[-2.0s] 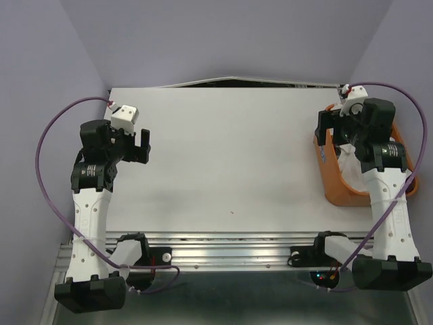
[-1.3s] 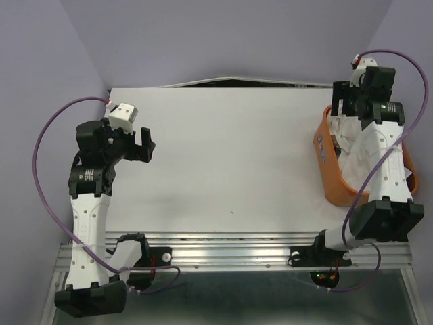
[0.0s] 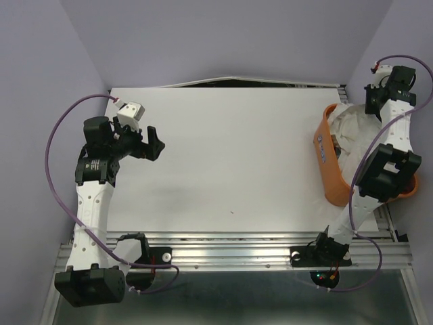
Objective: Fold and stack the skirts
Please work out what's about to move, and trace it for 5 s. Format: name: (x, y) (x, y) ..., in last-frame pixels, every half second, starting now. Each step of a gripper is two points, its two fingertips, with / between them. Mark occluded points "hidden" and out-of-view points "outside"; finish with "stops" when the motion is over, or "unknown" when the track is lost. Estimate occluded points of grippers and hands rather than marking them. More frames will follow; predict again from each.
white ruffled skirt: (364, 144) (371, 112) (375, 83) (333, 83) (225, 144) (201, 159) (198, 164) (198, 164) (197, 164) (197, 162) (198, 157)
robot's left gripper: (143, 136)/(164, 144) (143, 136)/(164, 143) (144, 136)/(164, 142) (147, 125)/(167, 132) (146, 122)/(166, 131) (141, 138)/(159, 145) (155, 142)/(170, 154) (173, 138)/(177, 155) (186, 144)/(186, 160) (190, 160)/(190, 161) (194, 134)/(194, 134)
robot's right gripper: (368, 109)/(368, 109) (384, 85)/(384, 85) outside outside (216, 106)/(216, 106) (183, 154)/(191, 147) (215, 143)/(227, 134) (230, 176)/(237, 171) (231, 178)/(240, 168) (233, 173)/(243, 160) (231, 169)/(239, 153)

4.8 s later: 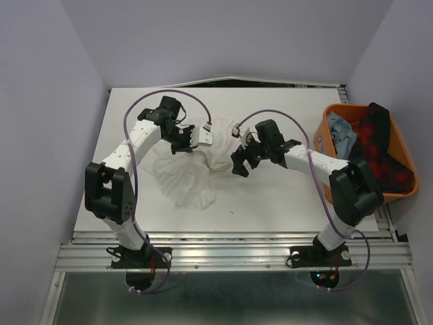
white ruffled skirt: (197, 161) (200, 151) (200, 151) (200, 151) (199, 149) (200, 146) (218, 132) (224, 130) (222, 104) (230, 66) (223, 135)
robot's left gripper: (192, 151)/(192, 151) (186, 127)/(186, 127) (185, 128)/(185, 128) (184, 126)/(184, 126) (182, 125)/(182, 125) (177, 127)/(177, 127) (167, 109)/(167, 109) (185, 149)/(185, 149) (185, 64)/(185, 64) (185, 87)/(185, 87) (189, 154)/(189, 154)
robot's right gripper: (232, 171)/(242, 156) (230, 157)/(232, 151) (224, 163)/(226, 162) (221, 164)/(224, 165) (214, 161)/(218, 162) (223, 153)/(223, 153) (257, 97)/(257, 97) (266, 130)/(266, 130) (260, 73)/(260, 73) (261, 74)/(261, 74) (258, 161)/(258, 161)

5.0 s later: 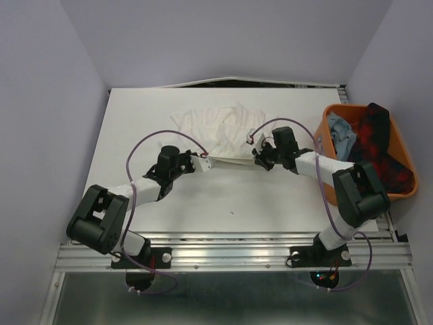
white ruffled skirt: (223, 135) (225, 140) (225, 142) (225, 142) (224, 142) (223, 145) (220, 151) (220, 156) (223, 158) (218, 157) (225, 162)
robot's left gripper: (189, 154)/(189, 154) (184, 161)/(186, 175) (200, 137)/(204, 146) (249, 162)/(250, 175) (251, 169)/(251, 173) (247, 178)/(247, 178) (250, 180)/(250, 180) (259, 173)/(262, 191) (201, 118)/(211, 128) (190, 152)/(193, 157) (206, 176)/(210, 183)
robot's right gripper: (258, 161)/(258, 161) (257, 175)/(266, 159) (258, 148)/(265, 144) (273, 156)/(280, 155) (272, 155)/(276, 154) (272, 152)/(272, 152) (259, 142)/(262, 141) (260, 123)/(274, 119) (255, 149)/(268, 147) (255, 148)/(266, 145) (250, 128)/(261, 123)

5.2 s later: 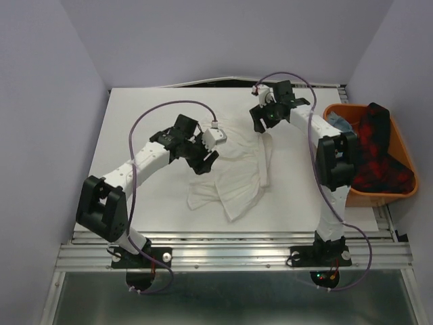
robot's left gripper: (203, 159)/(210, 171) (191, 161)/(199, 174) (189, 155)/(198, 167) (186, 133)/(199, 135) (194, 142)/(202, 140) (192, 137)/(201, 137) (191, 140)/(202, 146) (188, 169)/(196, 187) (199, 182)/(203, 201) (201, 182)/(205, 201) (204, 184)/(206, 192)
robot's right gripper: (254, 130)/(265, 122) (258, 132)/(268, 127) (258, 143)/(262, 142) (259, 142)/(259, 142) (260, 140)/(260, 140) (265, 157)/(265, 157) (257, 149)/(257, 149) (260, 138)/(272, 134) (274, 175)/(279, 159) (270, 190)/(268, 171) (264, 179)/(263, 175)

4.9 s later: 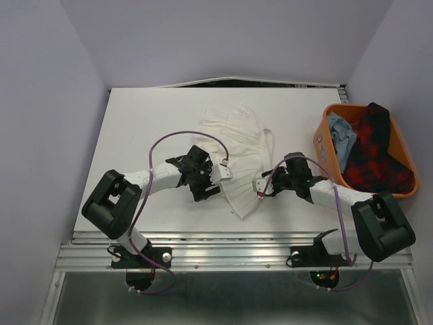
white ruffled skirt: (236, 160) (233, 159) (222, 165) (215, 163) (213, 155) (212, 155) (211, 154) (212, 156) (213, 159) stops
robot's left gripper: (203, 181)/(207, 197) (200, 179)/(200, 179) (187, 171)/(187, 171) (194, 128)/(194, 128) (205, 127)/(205, 127) (200, 114)/(210, 125) (192, 101)/(204, 114) (219, 126)/(225, 142) (231, 136)/(230, 155) (234, 151)/(234, 151) (223, 142)/(223, 142)
robot's right gripper: (265, 181)/(263, 173) (258, 174)/(258, 174) (250, 188)/(250, 188) (245, 162)/(245, 162) (244, 168)/(244, 168) (241, 158)/(245, 160) (242, 140)/(250, 141) (241, 153)/(247, 154) (243, 159)/(244, 159) (243, 163)/(243, 163) (245, 165)/(245, 165)

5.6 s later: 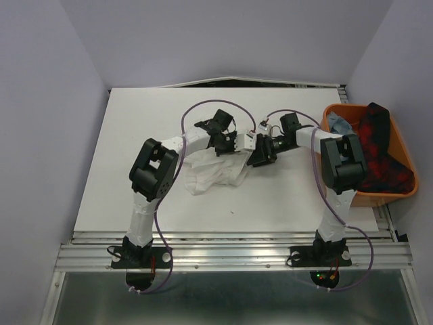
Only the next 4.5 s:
white ruffled skirt: (214, 161) (214, 161) (214, 159) (214, 157) (214, 155) (214, 154) (216, 153) (219, 151) (218, 158) (214, 162)
robot's left gripper: (230, 152)/(230, 152) (233, 151)/(233, 151) (233, 151)/(233, 151) (232, 148)/(233, 153) (197, 148)/(201, 160) (194, 177)/(198, 191) (199, 178)/(199, 178) (210, 134)/(210, 134) (211, 146)/(215, 152) (205, 122)/(215, 135)
robot's right gripper: (247, 164)/(253, 166) (248, 160)/(254, 166) (243, 154)/(250, 163) (240, 166)/(241, 167) (241, 168)/(241, 168) (241, 168)/(241, 168) (243, 171)/(243, 171) (244, 173)/(244, 173) (243, 177)/(243, 177) (242, 185)/(242, 185)

